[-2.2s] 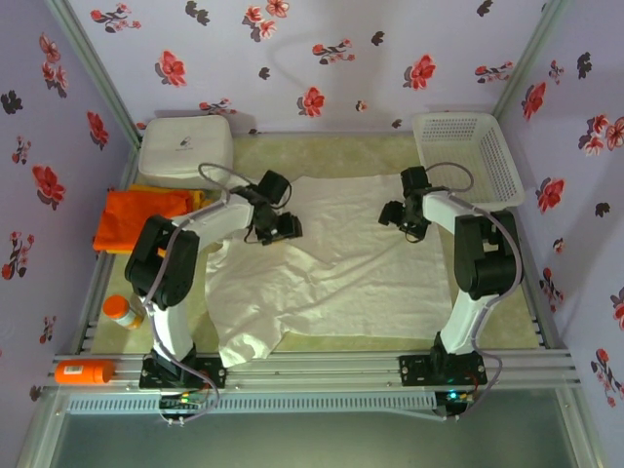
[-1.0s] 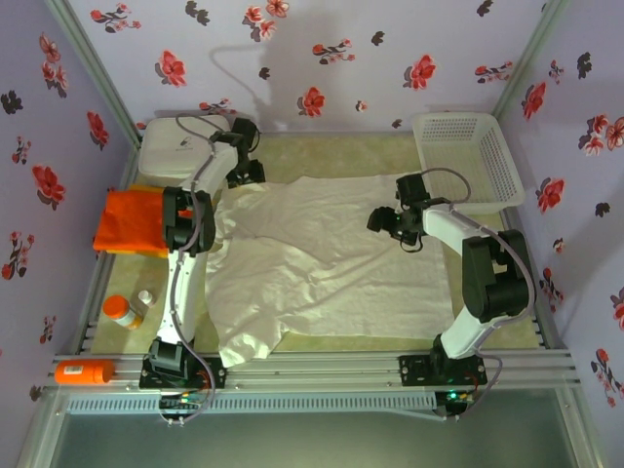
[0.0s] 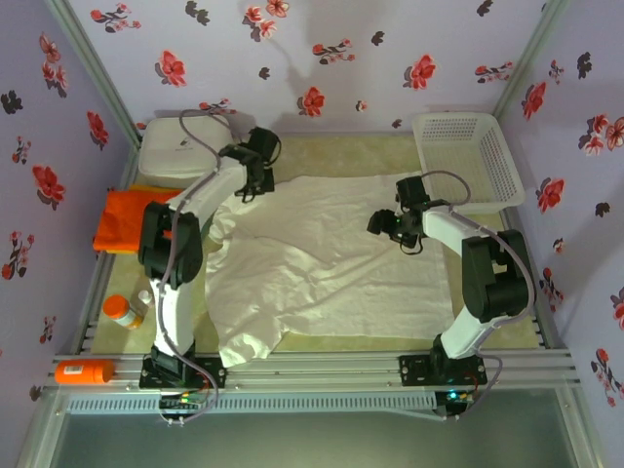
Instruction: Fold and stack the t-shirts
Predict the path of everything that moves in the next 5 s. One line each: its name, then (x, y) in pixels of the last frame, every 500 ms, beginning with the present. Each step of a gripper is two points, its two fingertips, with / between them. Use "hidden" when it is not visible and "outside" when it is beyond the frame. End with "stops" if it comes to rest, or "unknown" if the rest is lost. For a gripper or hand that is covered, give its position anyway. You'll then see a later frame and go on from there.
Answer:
robot's left gripper: (255, 189)/(255, 189) (281, 235)/(294, 235) (263, 198)/(274, 195) (247, 252)/(252, 252) (242, 239)/(251, 237) (262, 241)/(274, 233) (268, 239)/(276, 232) (266, 236)/(267, 235) (264, 201)/(264, 201) (256, 154)/(256, 154) (243, 129)/(256, 133)

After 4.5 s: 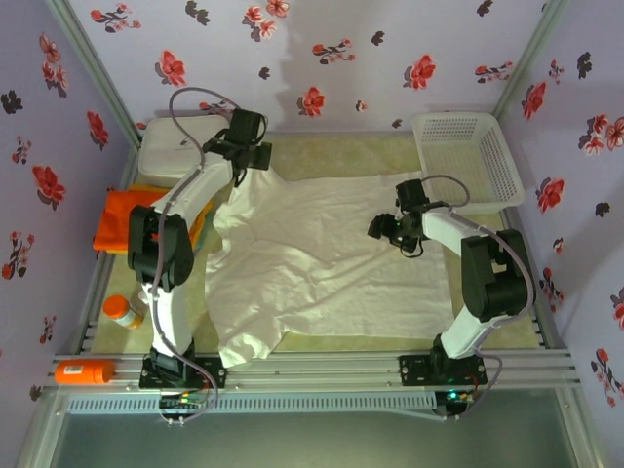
white t-shirt with robot print: (323, 260) (322, 258) (321, 255) (321, 255) (321, 255) (321, 255) (321, 255) (321, 255) (321, 256) (321, 253) (319, 242)
robot's left gripper: (257, 154)/(257, 154) (244, 129)/(256, 133) (219, 146)/(250, 150) (209, 225)/(241, 218) (202, 295)/(230, 283) (212, 338)/(236, 327) (225, 351)/(247, 340) (234, 347)/(249, 339) (235, 346)/(249, 338) (236, 336)/(236, 336) (227, 295)/(227, 295)
robot's right gripper: (374, 235)/(395, 244) (375, 236)/(396, 246) (379, 240)/(404, 251) (391, 252)/(421, 268) (412, 270)/(437, 291) (419, 283)/(441, 304) (423, 306)/(441, 327) (413, 311)/(429, 332) (415, 321)/(425, 338) (418, 322)/(418, 322) (414, 281)/(414, 281)

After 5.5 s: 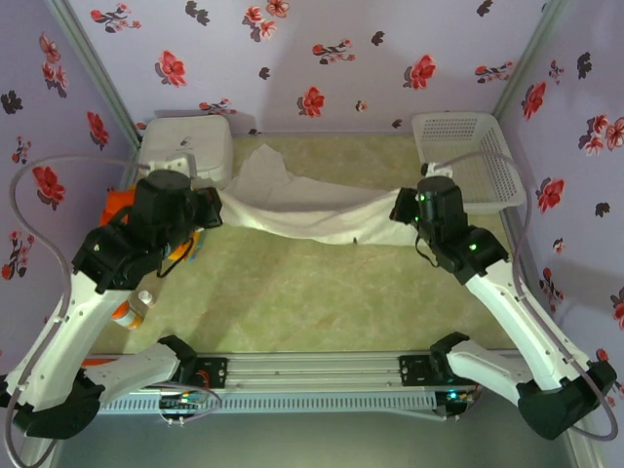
white t-shirt with robot print: (313, 205) (293, 194) (270, 239) (300, 264) (315, 268) (313, 258) (315, 266) (318, 273) (320, 277) stops
robot's left gripper: (213, 193)/(213, 193) (192, 161)/(192, 161) (114, 170)/(114, 170) (184, 166)/(184, 166) (215, 171)/(215, 171) (225, 154)/(225, 154) (221, 195)/(221, 195) (222, 227)/(222, 227) (214, 259)/(224, 246) (208, 270)/(221, 257) (213, 260)/(227, 247)
robot's right gripper: (405, 193)/(405, 193) (417, 144)/(417, 144) (460, 147)/(460, 147) (422, 153)/(422, 153) (391, 180)/(391, 180) (387, 171)/(387, 171) (390, 193)/(390, 193) (393, 200)/(393, 200) (389, 214)/(406, 220) (383, 259)/(399, 264) (407, 260)/(420, 269)

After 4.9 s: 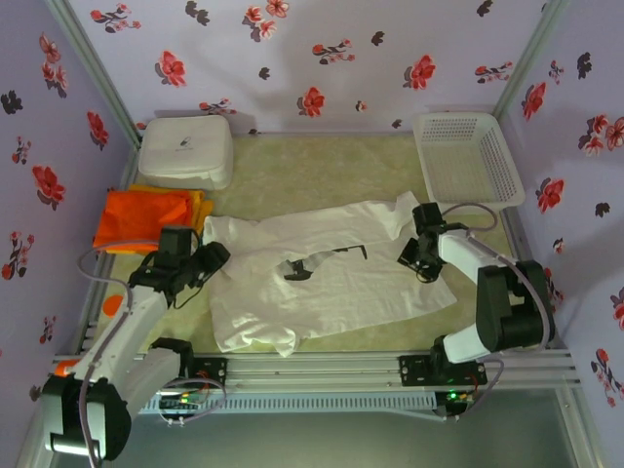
white t-shirt with robot print: (324, 274) (324, 274) (325, 269) (329, 261) stops
robot's left gripper: (212, 267)/(225, 254) (224, 225)/(238, 214) (251, 228)/(263, 220) (262, 208)/(274, 201) (243, 189)/(256, 182) (236, 204)/(248, 197) (227, 207)/(239, 200) (219, 179)/(235, 172) (227, 261)/(243, 256) (233, 258)/(246, 255) (237, 259)/(250, 257)
robot's right gripper: (405, 263)/(418, 271) (394, 246)/(411, 257) (393, 253)/(403, 262) (407, 253)/(419, 265) (399, 195)/(416, 205) (395, 197)/(407, 203) (406, 197)/(417, 203) (393, 184)/(413, 192) (382, 221)/(404, 232) stops

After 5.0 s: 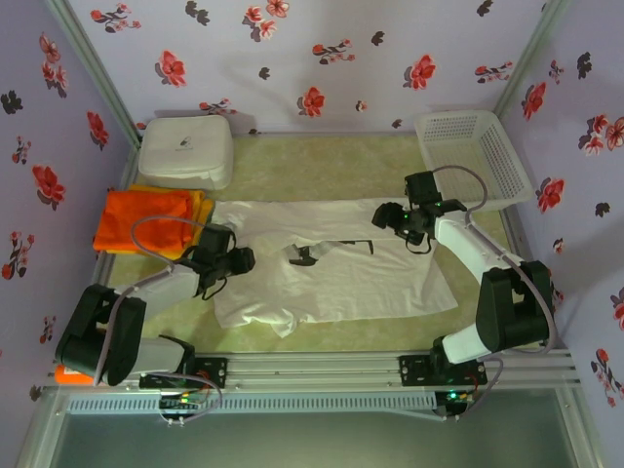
robot's left gripper: (237, 259)/(250, 257) (242, 253)/(244, 253) (243, 248)/(243, 248) (237, 264)/(242, 260) (217, 288)/(232, 278) (226, 311)/(241, 300) (220, 326)/(236, 314) (222, 336)/(237, 324) (228, 326)/(231, 323) (242, 290)/(242, 290) (268, 251)/(273, 249)
robot's right gripper: (379, 222)/(400, 233) (380, 221)/(401, 232) (382, 220)/(403, 232) (382, 222)/(402, 234) (387, 236)/(408, 247) (410, 272)/(426, 287) (428, 290)/(440, 303) (431, 302)/(440, 313) (439, 308)/(439, 308) (436, 295)/(436, 295) (434, 290)/(434, 290)

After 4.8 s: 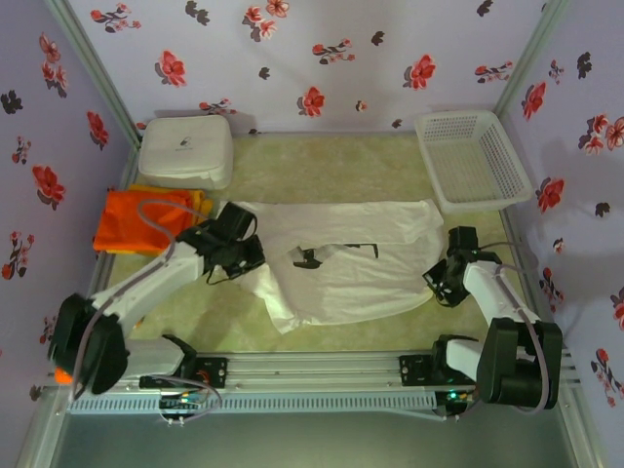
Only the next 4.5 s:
white t-shirt with robot print: (332, 261) (334, 257) (334, 257) (334, 258) (333, 258) (331, 259) (329, 256) (329, 244) stops
robot's left gripper: (259, 261)/(259, 261) (261, 249)/(275, 244) (235, 291)/(251, 285) (241, 283)/(252, 279) (248, 274)/(248, 274) (236, 280)/(236, 279) (235, 279)/(235, 279) (231, 241)/(231, 241) (220, 232)/(220, 232) (214, 229)/(214, 229)
robot's right gripper: (435, 290)/(435, 290) (434, 287)/(434, 287) (433, 285)/(433, 285) (433, 285)/(433, 285) (433, 286)/(433, 286) (438, 288)/(438, 288) (442, 289)/(442, 289) (443, 269)/(443, 269) (430, 250)/(430, 250) (422, 242)/(425, 244)

